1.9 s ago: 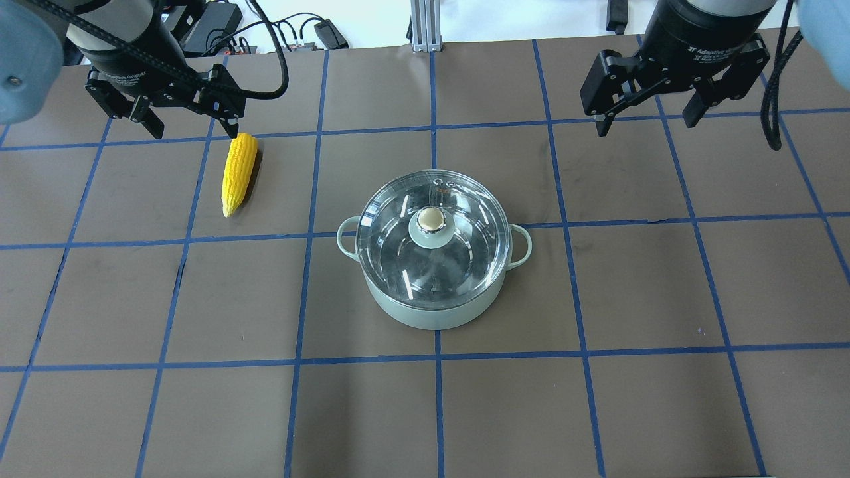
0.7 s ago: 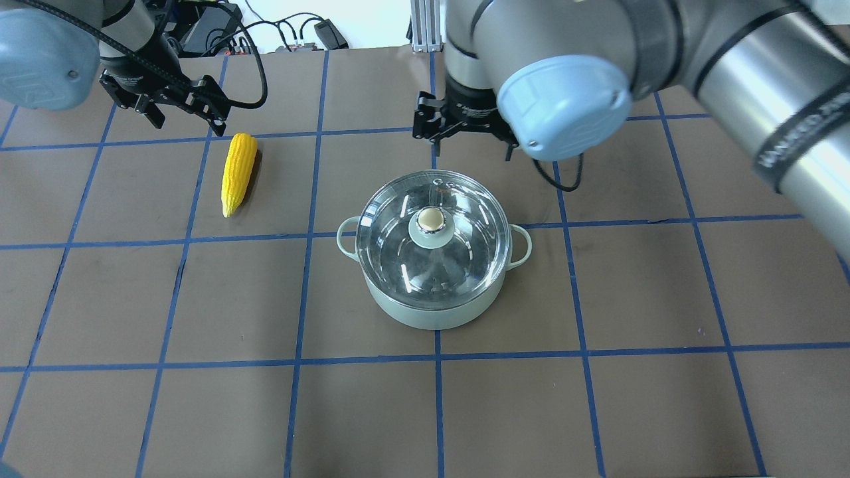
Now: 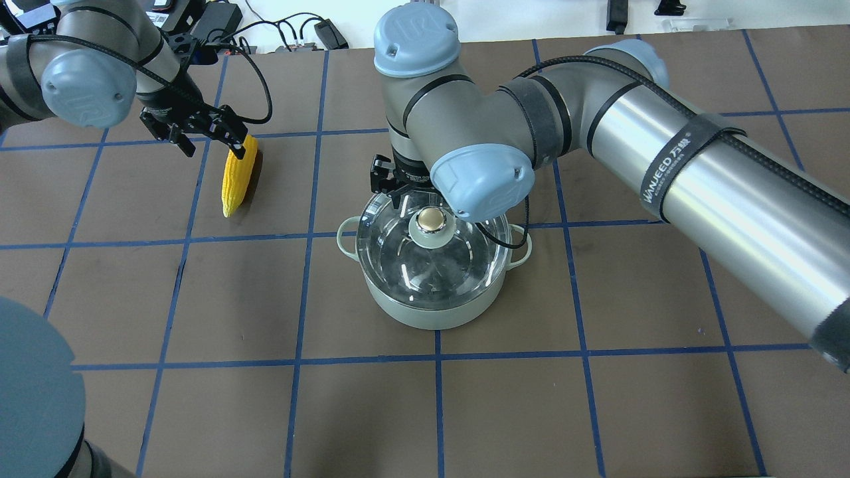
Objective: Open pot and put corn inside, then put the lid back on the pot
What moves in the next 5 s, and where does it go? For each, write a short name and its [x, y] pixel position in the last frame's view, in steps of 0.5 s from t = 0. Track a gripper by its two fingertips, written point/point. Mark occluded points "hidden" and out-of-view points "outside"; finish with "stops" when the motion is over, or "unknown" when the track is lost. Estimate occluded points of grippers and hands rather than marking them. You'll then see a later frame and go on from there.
yellow corn cob: [239, 173] [239, 173] [239, 173] [239, 173] [234, 172] [224, 166] [239, 150] [332, 152] [395, 202] [415, 236] [420, 252]
glass lid with knob: [433, 239] [433, 239] [428, 233] [431, 223] [517, 168] [642, 147] [723, 149] [732, 156] stops
robot's left gripper: [195, 153]/[241, 154] [197, 155]/[239, 156] [209, 170]/[249, 169] [215, 175]/[254, 173] [226, 177]/[247, 173] [215, 162]/[235, 157] [248, 137]/[265, 132] [328, 139]/[346, 134] [397, 182]/[416, 179] [408, 228]/[427, 225] [408, 246]/[427, 243]
robot's right gripper: [404, 208]/[459, 216] [403, 214]/[455, 222] [415, 219]/[443, 223] [413, 199]/[443, 205] [506, 136]/[542, 139] [676, 116]/[712, 111] [729, 123]/[763, 117] [728, 126]/[763, 120] stops

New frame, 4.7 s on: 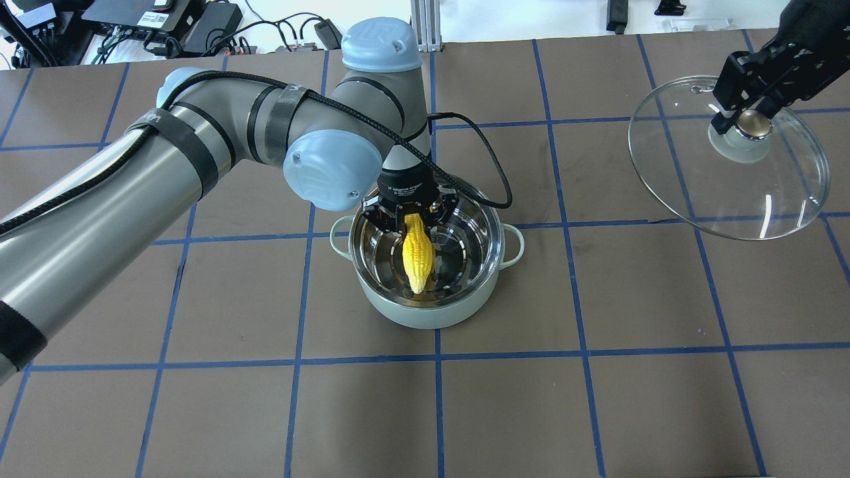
glass lid with knob: [728, 158] [728, 158] [728, 158] [727, 157] [703, 155] [639, 151] [567, 151] [471, 174] [430, 208] [418, 230] [421, 235]
robot's left gripper: [408, 239]/[427, 236] [410, 247]/[428, 245] [417, 252]/[436, 249] [415, 251]/[444, 245] [394, 249]/[449, 238] [372, 233]/[430, 224] [275, 178]/[335, 173] [198, 156]/[258, 155] [155, 137]/[215, 134] [123, 122]/[190, 118] [125, 125]/[194, 118]
robot's right gripper: [726, 128]/[760, 124] [726, 128]/[760, 123] [726, 128]/[760, 123] [725, 128]/[760, 123] [722, 126]/[757, 122] [666, 117]/[701, 117] [566, 121]/[601, 123] [459, 147]/[491, 152] [410, 190]/[441, 196] [406, 207]/[436, 212] [408, 208]/[438, 213]

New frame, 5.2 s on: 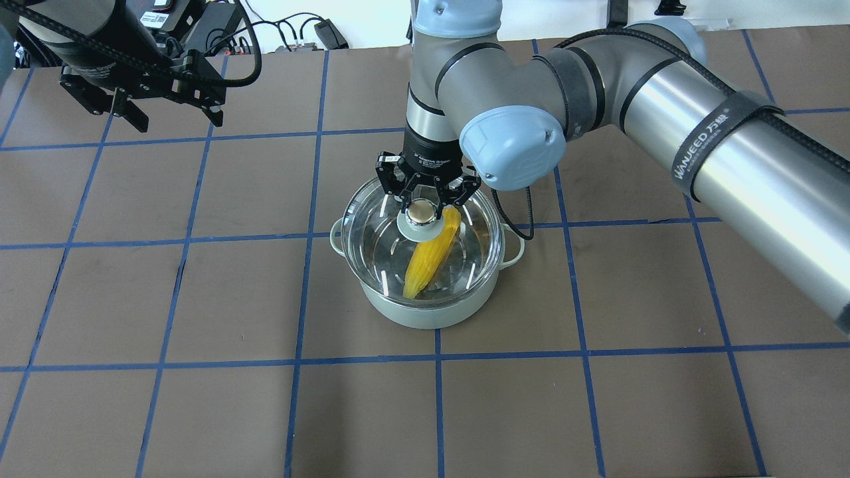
robot's left gripper: [145, 126]/[214, 120] [161, 129]/[229, 124] [164, 133]/[231, 129] [169, 138]/[235, 134] stops
robot's right gripper: [410, 212]/[440, 217] [414, 212]/[443, 217] [413, 213]/[442, 218] [414, 215]/[444, 219] [415, 215]/[444, 220] [417, 214]/[446, 219] [416, 203]/[447, 207] [418, 172]/[476, 179] [541, 125]/[616, 119] [593, 130]/[672, 113] [596, 131]/[675, 112]

